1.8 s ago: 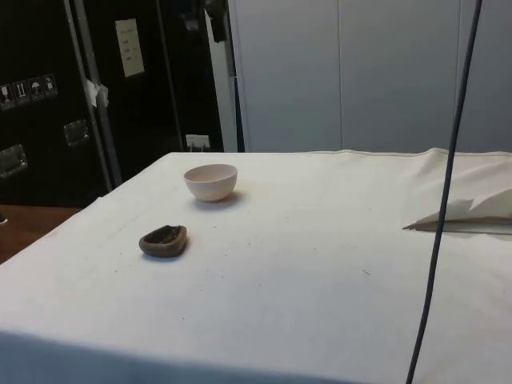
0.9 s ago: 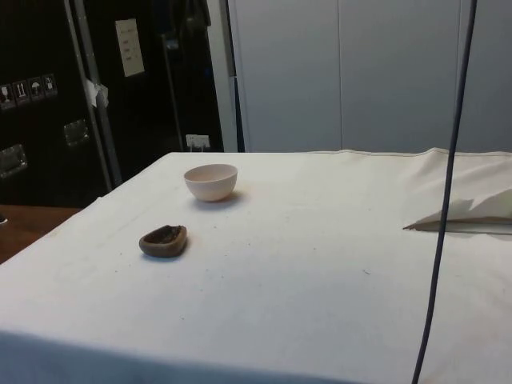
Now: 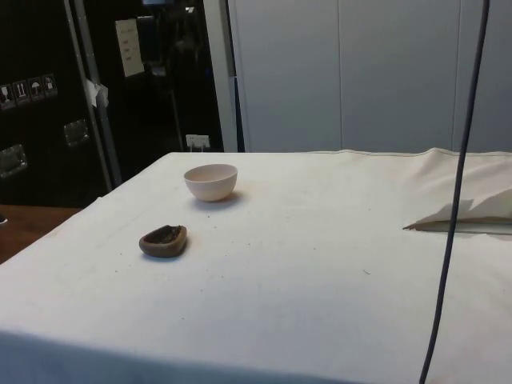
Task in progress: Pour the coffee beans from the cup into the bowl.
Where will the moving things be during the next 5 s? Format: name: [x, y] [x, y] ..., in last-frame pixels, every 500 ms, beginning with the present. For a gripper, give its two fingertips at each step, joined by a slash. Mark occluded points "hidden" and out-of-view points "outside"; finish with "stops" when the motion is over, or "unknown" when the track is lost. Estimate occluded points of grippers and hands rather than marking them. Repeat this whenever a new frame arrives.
black robot gripper: [162, 93]/[191, 78] [140, 106]/[170, 89] [134, 116]/[163, 98] [134, 137]/[164, 118] [138, 150]/[167, 131] [142, 165]/[169, 146] [142, 185]/[168, 164] [138, 195]/[165, 174] [138, 201]/[164, 180] [134, 215]/[161, 193] [130, 233]/[158, 210]

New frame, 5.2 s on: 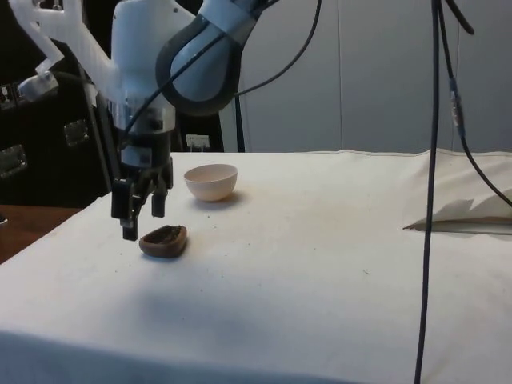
small brown wooden cup: [163, 242] [163, 242] [163, 242] [163, 242] [163, 242] [163, 242] [163, 242] [163, 242] [160, 235] [154, 213] [150, 194]
black robot gripper: [130, 239]/[158, 216] [133, 250]/[161, 223] [133, 258]/[162, 231] [136, 261]/[164, 237] [139, 262]/[167, 237] [142, 261]/[166, 239] [147, 258]/[160, 244] [151, 256]/[156, 248] [148, 249]/[152, 242] [142, 227]/[147, 220] [137, 208]/[142, 202]

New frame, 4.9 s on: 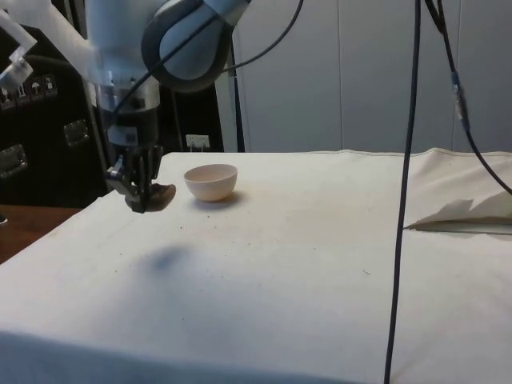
small brown wooden cup: [151, 198] [146, 182] [149, 170] [151, 158] [155, 148] [161, 142] [166, 140] [175, 139] [180, 138] stops
black robot gripper: [138, 211]/[143, 206] [133, 195]/[138, 189] [136, 183]/[141, 177] [138, 171]/[144, 165] [143, 161]/[148, 156] [148, 154]/[154, 149] [153, 151]/[158, 146] [162, 149]/[167, 145] [166, 145]/[172, 142] [169, 143]/[174, 140] [171, 140]/[177, 138]

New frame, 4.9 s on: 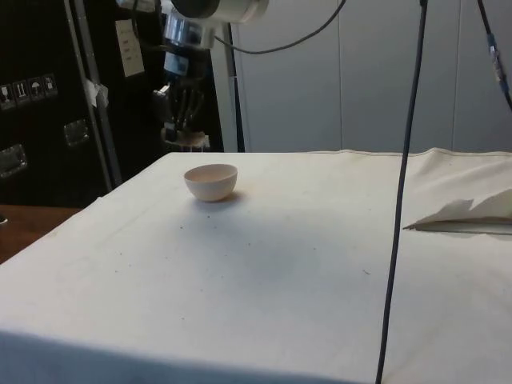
small brown wooden cup: [183, 138] [187, 136] [192, 136] [195, 136] [195, 140] [197, 143] [199, 143] [199, 137] [197, 133] [195, 131] [195, 125]
black robot gripper: [170, 141]/[176, 138] [175, 137]/[181, 136] [181, 135]/[186, 133] [184, 133]/[189, 133] [185, 135]/[190, 134] [188, 135]/[193, 136] [189, 133]/[195, 134] [190, 124]/[196, 127] [187, 117]/[193, 120] [186, 112]/[191, 117] [187, 105]/[192, 110]

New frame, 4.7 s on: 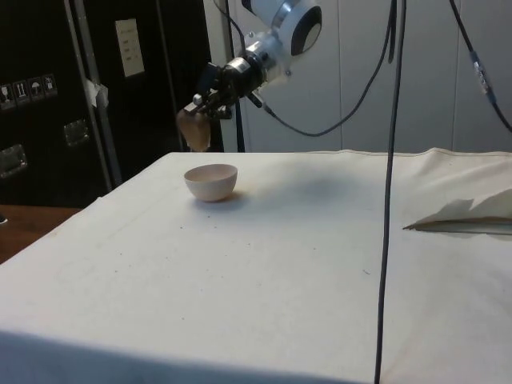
small brown wooden cup: [194, 130] [195, 122] [196, 114] [194, 111] [194, 110] [194, 110] [193, 109] [193, 109] [193, 104] stops
black robot gripper: [186, 110]/[191, 115] [188, 101]/[193, 106] [190, 92]/[194, 98] [189, 89]/[193, 95] [188, 86]/[192, 93] [188, 86]/[192, 92] [188, 86]/[192, 92] [187, 86]/[191, 91] [189, 79]/[193, 85] stops

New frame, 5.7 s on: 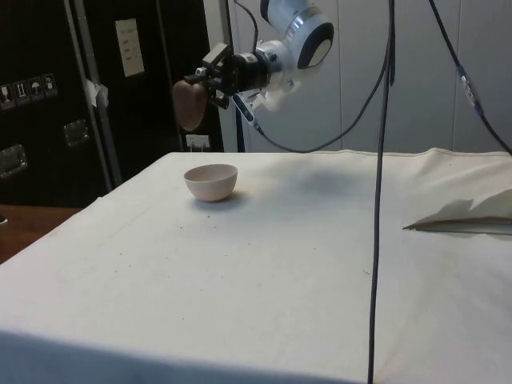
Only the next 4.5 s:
small brown wooden cup: [190, 104] [190, 112] [190, 119] [192, 127] [197, 137] [201, 145] [205, 154] [207, 162] [210, 171] [212, 179]
black robot gripper: [185, 78]/[189, 85] [185, 88]/[189, 94] [185, 97]/[189, 102] [188, 107]/[192, 112] [193, 119]/[197, 123] [198, 130]/[202, 133] [203, 140]/[206, 142] [206, 151]/[209, 153] [208, 162]/[211, 163] [212, 172]/[214, 172]

